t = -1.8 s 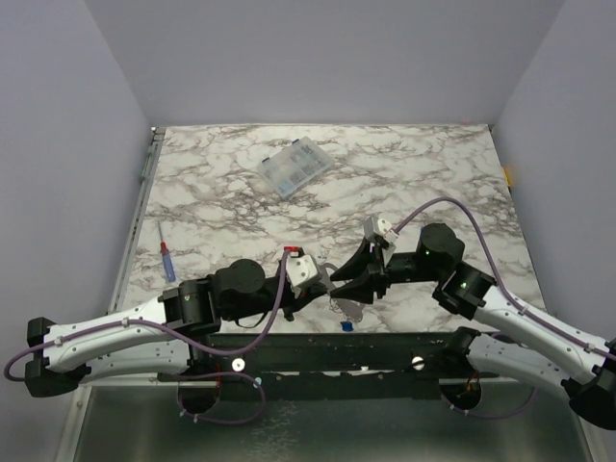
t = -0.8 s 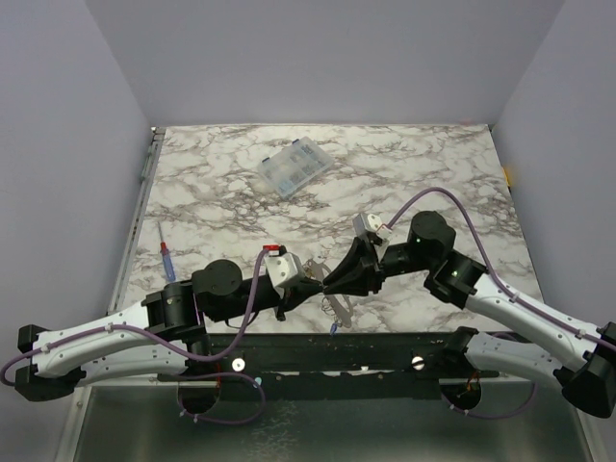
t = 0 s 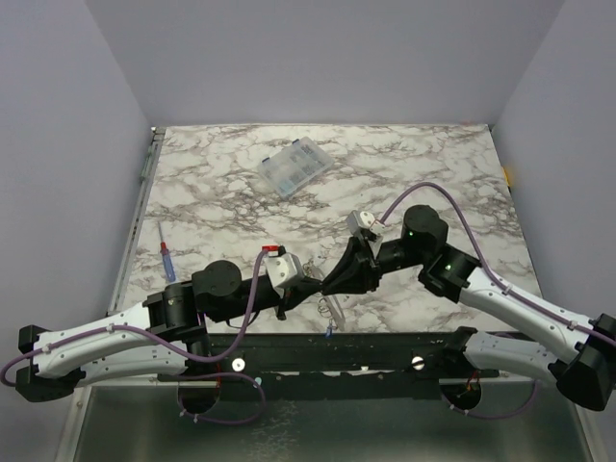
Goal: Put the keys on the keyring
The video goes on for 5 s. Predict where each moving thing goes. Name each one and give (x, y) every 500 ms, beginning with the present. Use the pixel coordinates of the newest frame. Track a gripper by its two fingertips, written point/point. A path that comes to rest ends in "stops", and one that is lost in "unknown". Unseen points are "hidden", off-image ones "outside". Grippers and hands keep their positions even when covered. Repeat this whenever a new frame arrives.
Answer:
metal keyring holder with tagged keys: (326, 294) (323, 296) (321, 299) (319, 301) (319, 304) (313, 290) (311, 283) (316, 282) stops
robot's left gripper: (324, 285)/(324, 286) (323, 283)/(326, 291) (320, 276)/(328, 295) (318, 274)/(327, 298) (316, 273)/(326, 301) (326, 288)/(329, 326) (304, 269)/(309, 285) (308, 278)/(310, 283) (308, 276)/(312, 285) (305, 270)/(309, 282) (297, 266)/(300, 272)
robot's right gripper: (322, 291)/(321, 288) (322, 292)/(322, 292) (324, 295)/(324, 295) (323, 296)/(323, 296) (321, 295)/(321, 295) (316, 272)/(316, 272) (317, 269)/(317, 269) (321, 265)/(321, 265) (322, 260)/(322, 260) (322, 263)/(322, 263) (323, 268)/(323, 268)

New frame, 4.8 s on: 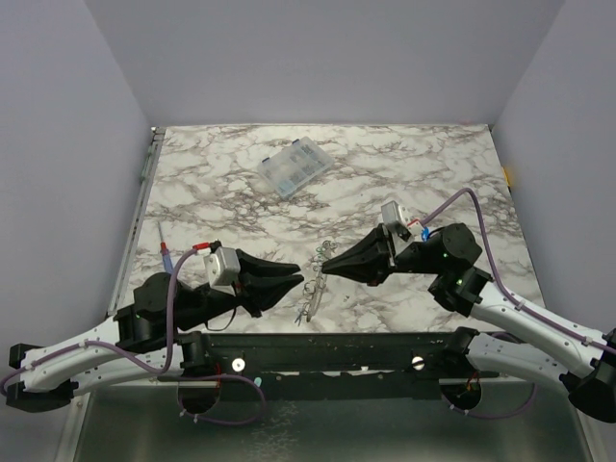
metal keyring holder with tagged keys: (318, 282) (318, 281) (319, 280) (320, 277) (318, 276) (318, 275) (323, 274) (323, 272) (321, 271) stops
robot's left gripper: (300, 267)/(304, 275) (310, 272)/(311, 274) (313, 274)/(314, 276) (311, 272)/(314, 278) (312, 265)/(316, 273) (316, 264)/(318, 271) (317, 264)/(319, 268) (317, 260)/(319, 263) stops

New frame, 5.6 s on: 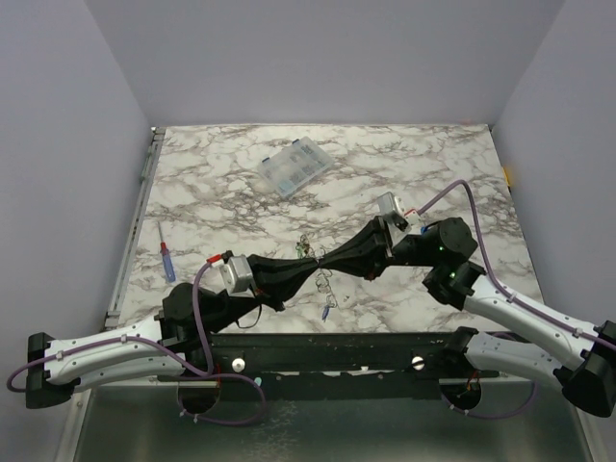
metal keyring holder with tagged keys: (319, 271) (318, 274) (318, 273) (323, 276) (337, 289) (341, 290) stops
robot's left gripper: (317, 260)/(319, 264) (315, 258)/(318, 264) (318, 258)/(319, 259) (320, 256)/(320, 256) (315, 253)/(316, 254) (301, 257)/(322, 272) (329, 264)/(341, 274) (334, 266)/(344, 284) (340, 268)/(347, 291) (343, 274)/(345, 287) (344, 276)/(345, 283)
robot's right gripper: (319, 263)/(319, 263) (319, 262)/(319, 262) (321, 261)/(321, 261) (322, 271)/(318, 260) (317, 262)/(318, 251) (346, 258)/(369, 254) (382, 244)/(406, 250) (377, 238)/(402, 241) (370, 240)/(395, 239) (368, 241)/(392, 239) (366, 243)/(390, 240)

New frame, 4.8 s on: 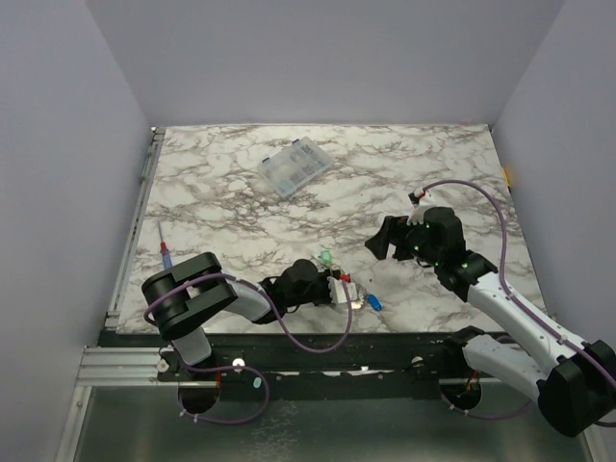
metal keyring holder with tagged keys: (343, 291) (343, 291) (343, 291) (343, 288) (347, 272) (332, 279) (319, 291) (319, 293) stops
robot's left gripper: (343, 278)/(344, 286) (345, 275)/(346, 283) (348, 275)/(348, 279) (347, 275)/(347, 275) (353, 266)/(353, 266) (333, 270)/(333, 270) (318, 285)/(318, 286) (321, 286)/(321, 287) stops
robot's right gripper: (367, 242)/(391, 239) (365, 242)/(388, 240) (365, 242)/(387, 239) (363, 243)/(385, 239) (366, 232)/(386, 225) (378, 222)/(401, 226) (404, 210)/(432, 222) (416, 212)/(440, 221) (416, 221)/(434, 226) (421, 224)/(431, 226) (422, 224)/(429, 225)

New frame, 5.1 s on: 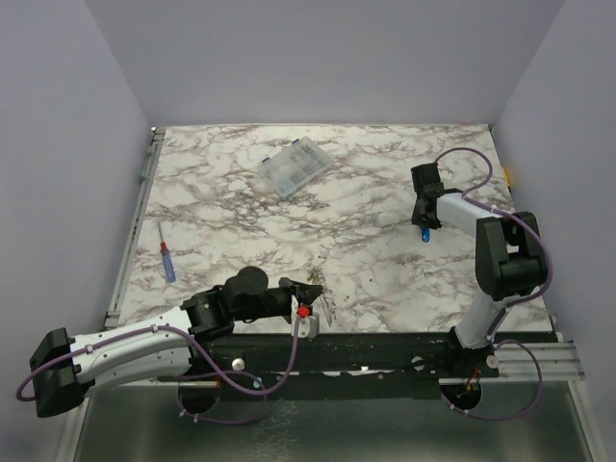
metal keyring holder with tagged keys: (322, 295) (322, 295) (322, 295) (322, 295) (322, 295) (322, 295) (322, 295) (322, 295) (320, 294) (314, 285) (306, 279)
single key with blue tag: (425, 230) (425, 230) (423, 229) (423, 229) (424, 229) (425, 229) (426, 232) (413, 220) (376, 215) (347, 244) (346, 261)
robot's left gripper: (323, 290)/(323, 290) (323, 290)/(323, 290) (323, 290)/(323, 290) (323, 290)/(323, 290) (324, 290)/(324, 291) (324, 291)/(324, 291) (324, 291)/(324, 291) (324, 291)/(324, 291) (322, 288)/(322, 288) (315, 279)/(315, 279) (305, 272)/(305, 272)
robot's right gripper: (423, 224)/(428, 225) (426, 222)/(426, 222) (425, 220)/(428, 221) (414, 212)/(432, 216) (421, 219)/(433, 221) (427, 221)/(429, 222) (430, 223)/(430, 223) (416, 211)/(416, 211) (375, 208)/(375, 208) (349, 235)/(349, 235) (347, 253)/(347, 253)

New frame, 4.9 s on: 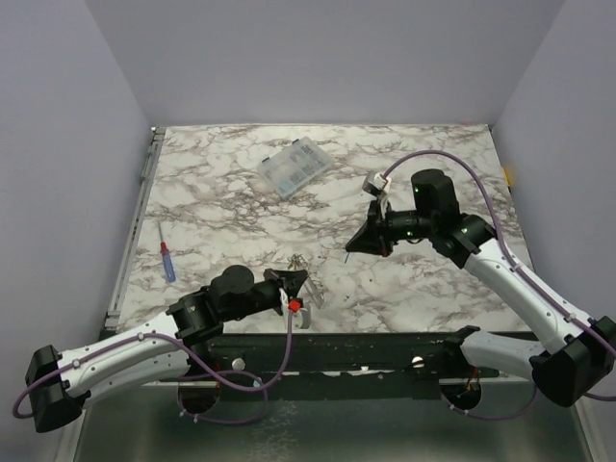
metal keyring holder with tagged keys: (307, 280) (302, 275) (312, 287) (319, 295) (323, 302) (324, 305) (325, 308) stops
single key with blue tag: (346, 254) (345, 286) (345, 288) (338, 295) (334, 304) (332, 309) (334, 301) (337, 295) (340, 299) (335, 286) (329, 286)
robot's left gripper: (308, 274)/(308, 274) (302, 270)/(302, 270) (311, 280)/(311, 281) (319, 292)/(319, 292) (322, 300)/(322, 300) (323, 303)/(323, 303) (327, 307)/(327, 307) stops
robot's right gripper: (346, 247)/(346, 247) (346, 277)/(346, 277) (343, 281)/(343, 281) (341, 280)/(341, 280) (333, 296)/(333, 296) (330, 304)/(330, 304) (331, 295)/(331, 295) (335, 288)/(335, 288) (342, 297)/(342, 297) (336, 286)/(336, 286) (333, 290)/(333, 290)

